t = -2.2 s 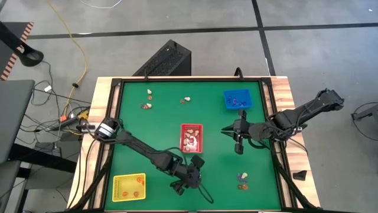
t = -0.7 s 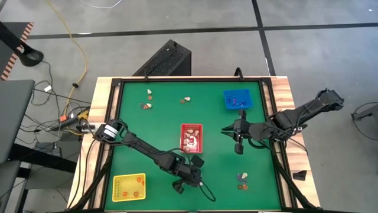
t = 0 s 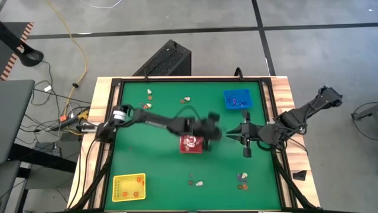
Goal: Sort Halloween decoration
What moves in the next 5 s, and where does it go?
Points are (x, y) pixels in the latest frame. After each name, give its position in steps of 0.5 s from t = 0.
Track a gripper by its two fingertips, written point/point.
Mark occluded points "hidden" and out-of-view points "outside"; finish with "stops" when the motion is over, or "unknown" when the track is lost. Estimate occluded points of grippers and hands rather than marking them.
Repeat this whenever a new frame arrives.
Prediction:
robot's left gripper: (223, 134)/(223, 134) (231, 105)/(231, 105) (232, 98)/(233, 99) (208, 88)/(209, 93) (151, 89)/(153, 93) (165, 135)/(165, 141) stops
robot's right gripper: (227, 136)/(227, 133) (231, 130)/(231, 127) (232, 131)/(232, 128) (232, 131)/(233, 128) (228, 154)/(228, 151) (241, 188)/(242, 186) (238, 182)/(239, 180) (239, 178)/(240, 175) (239, 179)/(240, 176) (240, 179)/(240, 177) (229, 165)/(230, 164)

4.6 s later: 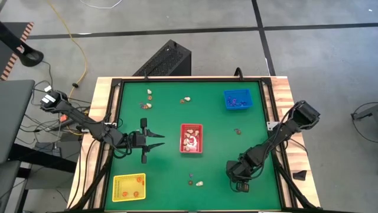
robot's right gripper: (239, 178)/(239, 176) (228, 161)/(228, 160) (224, 144)/(225, 143) (224, 117)/(225, 116) (233, 98)/(235, 96) (231, 116)/(234, 114) (237, 142)/(239, 139) (245, 171)/(247, 168) (243, 174)/(247, 171) (242, 177)/(248, 172) (243, 178)/(248, 174)

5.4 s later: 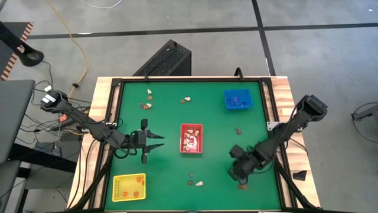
small white skull: hidden hidden hidden hidden hidden (211, 160) (209, 159) (207, 157) (203, 157) (200, 155) (199, 154)
robot's right gripper: (234, 167)/(235, 165) (224, 158)/(225, 157) (231, 165)/(233, 161) (230, 167)/(235, 160) (229, 164)/(230, 162) (209, 153)/(210, 152) (206, 163)/(207, 156) (205, 163)/(208, 155) (204, 162)/(207, 155) (201, 161)/(204, 154) (198, 157)/(201, 150)

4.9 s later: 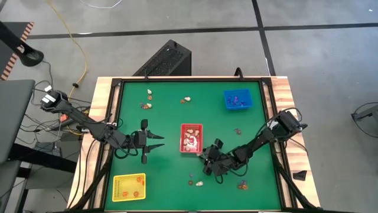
small white skull: (199, 154) (198, 155) (199, 156) (199, 158) (187, 144) (185, 141) stops
robot's right gripper: (199, 157)/(202, 150) (197, 157)/(200, 150) (198, 158)/(199, 155) (198, 159)/(199, 155) (190, 140)/(191, 135) (202, 152)/(203, 146) (238, 195)/(238, 187) (246, 188)/(248, 181) (246, 184)/(247, 179) (246, 184)/(246, 182) (240, 176)/(240, 176)

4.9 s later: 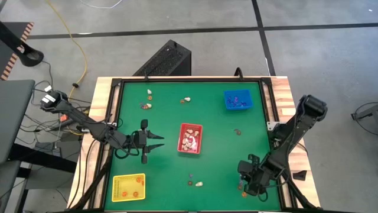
purple spider ring: (240, 177) hidden hidden hidden hidden hidden (232, 104) stops
robot's left gripper: (164, 139)/(164, 144) (164, 139)/(164, 144) (164, 139)/(164, 144) (164, 139)/(164, 144) (164, 139)/(164, 144) (169, 159)/(167, 164) (215, 182)/(213, 187) (241, 196)/(238, 200) (245, 190)/(242, 193) stops
robot's right gripper: (242, 178)/(242, 178) (213, 158)/(213, 157) (210, 123)/(210, 123) (229, 102)/(230, 101) (231, 100)/(234, 98) (218, 116)/(220, 112) (229, 126)/(230, 121) (232, 125)/(234, 120) (232, 124)/(234, 119) (233, 118)/(235, 114) (232, 117)/(234, 112)

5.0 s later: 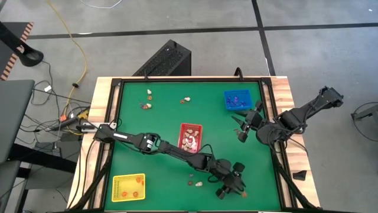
robot's left gripper: (246, 189)/(241, 195) (244, 187)/(240, 194) (242, 186)/(238, 193) (242, 188)/(238, 195) (242, 185)/(237, 191) (243, 175)/(239, 181) (226, 165)/(223, 171) (211, 171)/(210, 174) (189, 179)/(189, 180) (176, 156)/(176, 156) (155, 156)/(155, 156)
robot's right gripper: (232, 117)/(234, 112) (232, 117)/(234, 113) (232, 117)/(234, 113) (231, 119)/(233, 115) (226, 122)/(229, 118) (222, 127)/(224, 122) (223, 147)/(225, 143) (223, 156)/(225, 152) (211, 165)/(212, 159) (215, 178)/(216, 173) (233, 194)/(235, 189)

